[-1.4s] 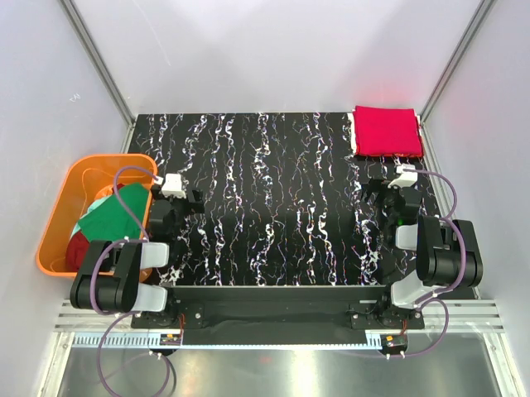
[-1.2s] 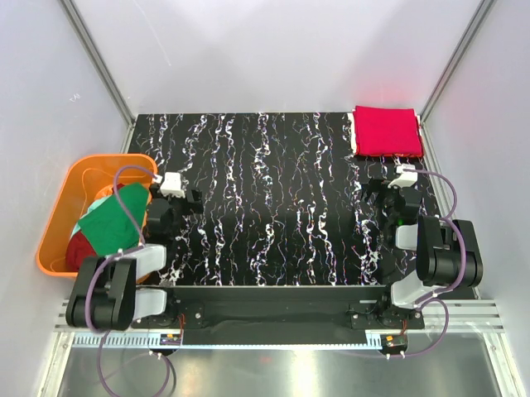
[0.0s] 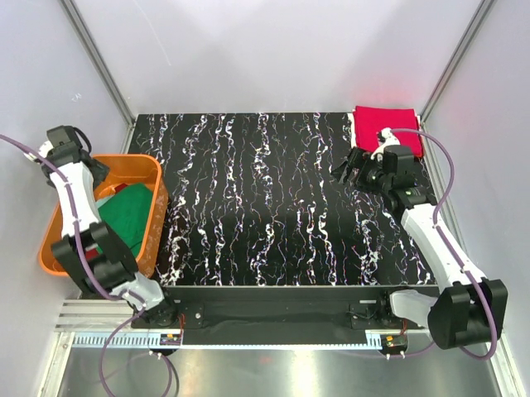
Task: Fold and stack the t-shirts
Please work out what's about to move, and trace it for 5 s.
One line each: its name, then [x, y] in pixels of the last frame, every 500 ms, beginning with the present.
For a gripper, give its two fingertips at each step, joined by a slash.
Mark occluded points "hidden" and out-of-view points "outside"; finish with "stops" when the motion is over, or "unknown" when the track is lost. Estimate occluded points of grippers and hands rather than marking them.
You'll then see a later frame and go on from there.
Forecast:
green t-shirt: [123, 219] [122, 202] [120, 185] [109, 171] [208, 182] [281, 194] [291, 202] [288, 209] [276, 218] [277, 232] [278, 246]
robot's left gripper: [88, 197]/[101, 180] [114, 214]/[120, 203] [111, 198]/[111, 198] [78, 154]/[78, 154] [197, 135]/[197, 135] [235, 196]/[245, 194] [271, 245]/[279, 245] [275, 238]/[275, 238] [242, 161]/[242, 161] [302, 196]/[302, 196] [297, 189]/[297, 189]
robot's right gripper: [333, 173]/[354, 180] [332, 175]/[353, 181] [326, 178]/[345, 182] [317, 178]/[338, 182] [317, 179]/[338, 182] [309, 208]/[323, 209] [298, 241]/[311, 243] [300, 241]/[312, 243] [305, 227]/[318, 228] [303, 235]/[316, 233] [297, 237]/[307, 234]

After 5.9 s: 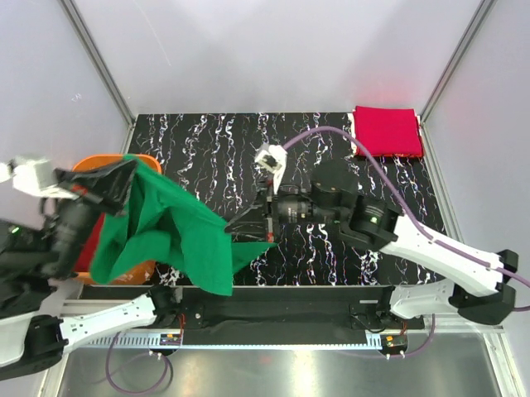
green t-shirt: [170, 229] [248, 224] [271, 227] [280, 231] [280, 232] [284, 234] [229, 220] [171, 209] [206, 226] [183, 207] [208, 206]
robot's left gripper: [135, 157]/[135, 157] [291, 150]/[294, 151] [273, 186]/[291, 198] [266, 228]/[283, 231] [272, 238]/[285, 237] [269, 232]/[269, 232] [204, 162]/[204, 162] [27, 139]/[27, 139] [124, 127]/[124, 127] [79, 122]/[79, 122] [156, 77]/[156, 77]
robot's right gripper: [224, 228]/[224, 228] [320, 217]/[320, 217] [336, 236]/[336, 236] [336, 238]/[336, 238] [334, 239]/[334, 239] [334, 239]/[334, 239] [316, 234]/[316, 234] [327, 209]/[327, 209] [305, 201]/[305, 201] [294, 200]/[294, 200] [299, 184]/[299, 184]

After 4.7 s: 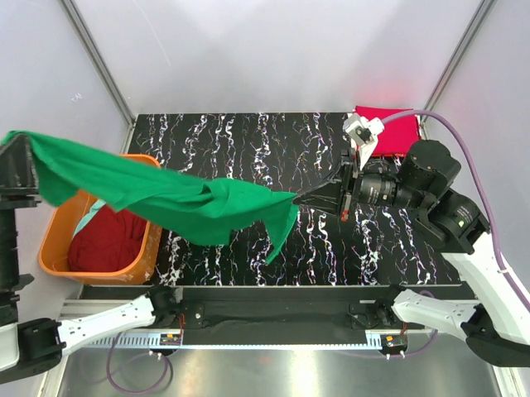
green t-shirt: [166, 194] [230, 212] [259, 209] [278, 203] [297, 198] [300, 197] [298, 198] [291, 201] [287, 203] stops
robot's left gripper: [25, 131]/[25, 131] [251, 73]/[251, 73] [286, 129]/[302, 138] [242, 144]/[266, 149] [211, 238]/[222, 236] [215, 248]/[225, 244] [225, 243]/[226, 243] [204, 235]/[204, 235] [190, 257]/[205, 249] stops
robot's right gripper: [293, 197]/[293, 197] [320, 192]/[320, 192] [357, 218]/[357, 218] [381, 209]/[381, 209] [381, 194]/[391, 203] [374, 197]/[385, 205] [373, 198]/[384, 206] [344, 216]/[354, 221] [340, 217]/[349, 223] stops

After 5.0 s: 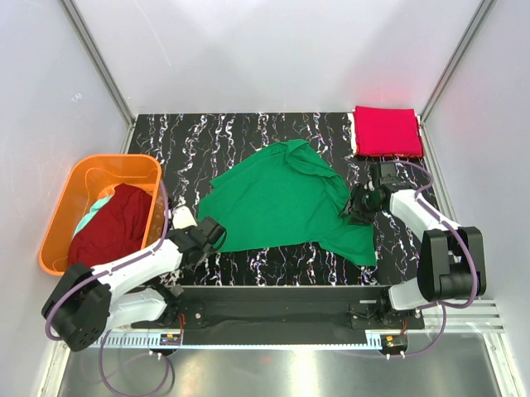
green t-shirt: [287, 203] [286, 204] [280, 204] [277, 203] [277, 203] [277, 203] [277, 203] [289, 198] [311, 188] [331, 178] [322, 186]
robot's left gripper: [192, 254]/[203, 248] [200, 249]/[200, 249] [193, 238]/[193, 238] [191, 238]/[191, 238] [191, 234]/[191, 234] [193, 229]/[193, 229] [193, 229]/[193, 229] [192, 223]/[192, 223] [184, 158]/[184, 158] [147, 130]/[147, 130] [179, 125]/[179, 125]
robot's right gripper: [339, 217]/[348, 222] [339, 218]/[348, 223] [322, 226]/[329, 229] [346, 221]/[355, 227] [365, 249]/[372, 257] [362, 257]/[369, 266] [363, 256]/[363, 256] [366, 231]/[366, 231] [402, 127]/[402, 127] [508, 92]/[508, 92] [460, 77]/[460, 77]

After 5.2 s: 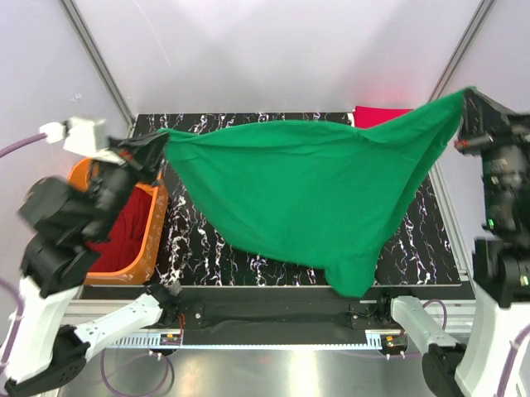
green t-shirt: [319, 189] [327, 207] [305, 239] [301, 231] [296, 216] [296, 218] [294, 221] [294, 225] stops
robot's left gripper: [165, 131]/[165, 131] [91, 169]/[91, 169] [188, 137]/[188, 137] [210, 168]/[210, 168] [207, 158]/[207, 158] [205, 163]/[205, 163] [203, 167]/[203, 167] [207, 178]/[207, 178] [205, 187]/[205, 187] [197, 194]/[208, 192] [196, 196]/[206, 192]
robot's right gripper: [474, 88]/[474, 88] outside [433, 89]/[433, 89] [356, 127]/[356, 127] [353, 122]/[353, 122] [364, 143]/[364, 143] [369, 174]/[369, 174] [372, 187]/[372, 187] [373, 193]/[373, 193] stops

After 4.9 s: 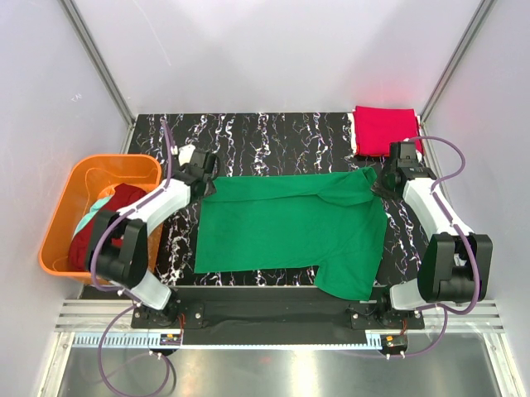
robot's left gripper: [196, 195]/[206, 190] [198, 201]/[206, 197] [199, 200]/[206, 197] [199, 200]/[207, 196] [202, 193]/[202, 193] [201, 192]/[201, 192] [200, 193]/[200, 193] [200, 195]/[200, 195] [200, 197]/[200, 197] [199, 190]/[211, 185] [216, 175]/[217, 174]
robot's right gripper: [376, 193]/[376, 193] [374, 198]/[374, 198] [373, 199]/[373, 199] [372, 199]/[372, 199] [373, 200]/[373, 200] [377, 204]/[377, 204] [374, 213]/[374, 213] [375, 214]/[375, 214] [376, 216]/[376, 216] [371, 182]/[387, 191] [371, 169]/[382, 175]

